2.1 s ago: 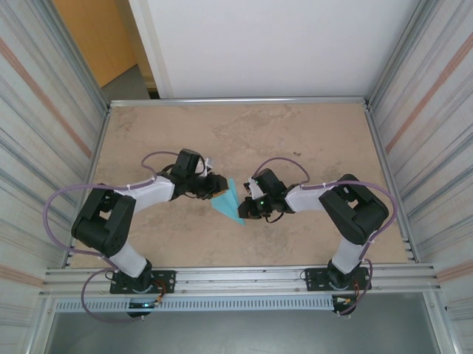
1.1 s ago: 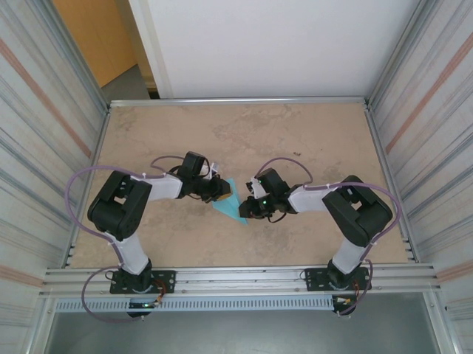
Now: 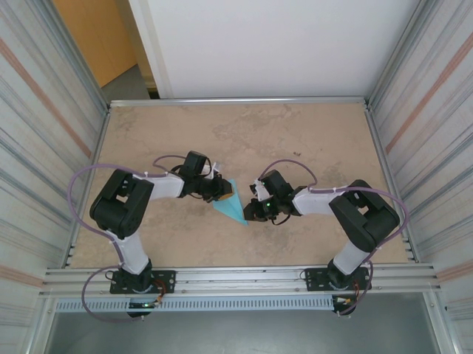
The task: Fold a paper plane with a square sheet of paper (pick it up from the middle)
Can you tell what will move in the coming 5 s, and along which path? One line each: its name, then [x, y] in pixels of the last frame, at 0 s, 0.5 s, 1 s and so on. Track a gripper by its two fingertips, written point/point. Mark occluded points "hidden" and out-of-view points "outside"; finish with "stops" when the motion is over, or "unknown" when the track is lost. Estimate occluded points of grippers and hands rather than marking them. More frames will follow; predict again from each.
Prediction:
robot's right gripper: [243, 216]/[245, 217] [243, 218]/[245, 218] [243, 218]/[245, 218] [243, 214]/[248, 215] [239, 208]/[241, 208] [237, 212]/[239, 212] [236, 214]/[239, 214] [236, 213]/[239, 214] [241, 199]/[243, 199] [234, 206]/[236, 206] [242, 208]/[247, 208]

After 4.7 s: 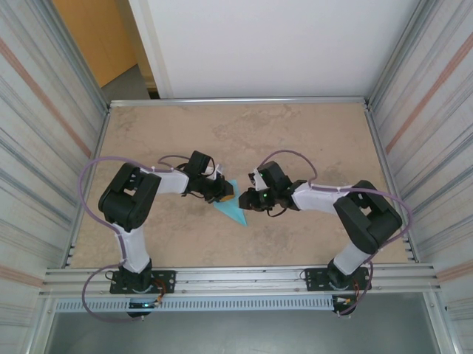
robot's right gripper: [238, 204]/[242, 205] [241, 211]/[245, 212] [242, 215]/[246, 215] [242, 219]/[244, 220] [241, 220]/[243, 220] [240, 220]/[241, 220] [239, 221]/[240, 221] [238, 221]/[240, 221] [239, 221]/[240, 221] [238, 220]/[240, 220] [241, 209]/[246, 210]

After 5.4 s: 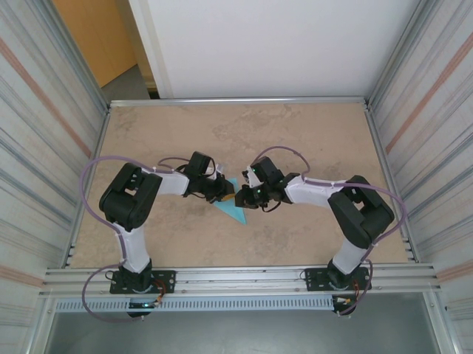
robot's left gripper: [234, 195]/[235, 194] [234, 195]/[235, 194] [232, 195]/[234, 194] [233, 194]/[235, 193] [229, 194]/[230, 194] [210, 175]/[212, 174] [229, 187]/[230, 187] [226, 190]/[227, 190] stops
robot's right gripper: [235, 203]/[237, 204] [234, 207]/[235, 207] [235, 209]/[236, 209] [235, 209]/[236, 209] [235, 210]/[236, 210] [235, 210]/[236, 210] [235, 210]/[236, 210] [235, 208]/[237, 208] [231, 198]/[231, 199] [233, 205]/[234, 205] [243, 219]/[243, 219]

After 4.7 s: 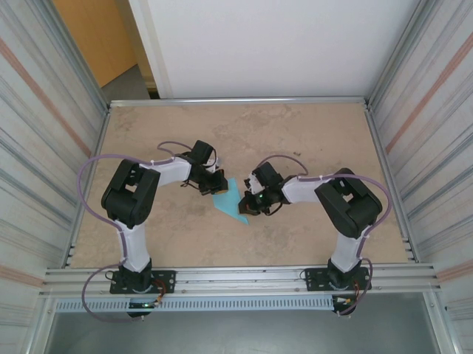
light blue folded paper: [228, 198] [229, 200] [229, 200] [229, 199] [230, 199] [229, 193] [228, 166] [228, 156] [230, 155] [234, 153] [211, 170]
robot's left gripper: [226, 190]/[227, 190] [228, 192]/[228, 191] [228, 192]/[228, 191] [227, 180]/[232, 177] [214, 192]/[222, 185] [214, 188]/[222, 181] [221, 171]/[229, 164] [232, 168]/[236, 166] [234, 165]/[235, 165] [234, 166]/[234, 166] [220, 169]/[221, 169]
robot's right gripper: [238, 212]/[239, 212] [245, 223]/[245, 223] [249, 228]/[250, 228] [247, 200]/[253, 202] [238, 191]/[244, 193] [238, 186]/[238, 186] [238, 155]/[239, 156] [239, 149]/[239, 149] [240, 149]/[241, 150] [254, 146]/[257, 150] [274, 151]/[280, 155]

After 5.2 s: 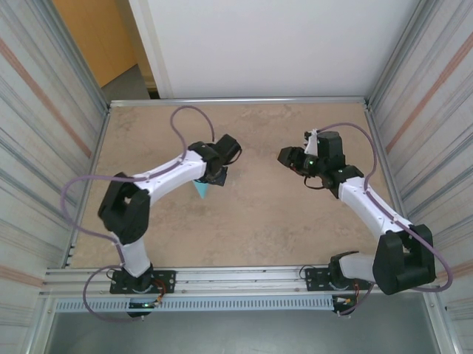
light blue folded paper: [202, 177] [204, 171] [214, 183] [217, 184] [221, 185] [223, 185] stops
robot's left gripper: [210, 176]/[211, 176] [208, 183]/[208, 183] [210, 189]/[212, 191] [221, 194]/[227, 197] [217, 192]/[228, 191] [207, 188]/[217, 185] [213, 190]/[221, 185] [217, 191]/[223, 185] stops
robot's right gripper: [278, 155]/[285, 159] [286, 161]/[293, 165] [286, 161]/[293, 165] [285, 162]/[294, 167] [281, 161]/[293, 168] [271, 168]/[283, 174] [253, 181]/[265, 188] [234, 190]/[243, 196] [234, 188]/[240, 194] [232, 185]/[236, 189] [234, 186]/[234, 187]

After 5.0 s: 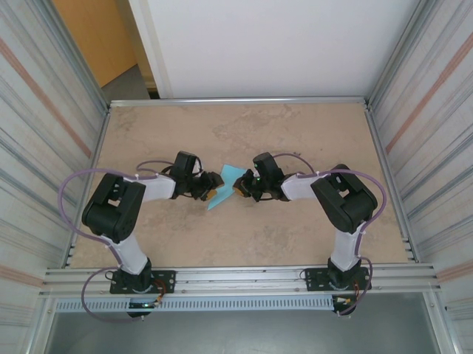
light blue folded paper: [227, 184] [229, 184] [234, 184] [235, 184] [236, 185] [238, 187] [240, 188] [242, 189] [244, 190] stops
robot's left gripper: [217, 191]/[224, 184] [217, 192]/[229, 191] [223, 194]/[234, 199] [229, 192]/[237, 199] [228, 195]/[234, 200] [230, 196]/[233, 199] [232, 199]/[233, 201] [239, 200]/[239, 200] [241, 200]/[241, 200] stops
robot's right gripper: [234, 186]/[234, 187] [237, 185]/[237, 185] [239, 185]/[239, 185] [240, 185]/[240, 185] [240, 186]/[240, 186] [239, 184]/[242, 188] [250, 172]/[259, 184] [256, 182]/[269, 190] [251, 188]/[264, 193] [248, 185]/[261, 190] [249, 186]/[261, 191]

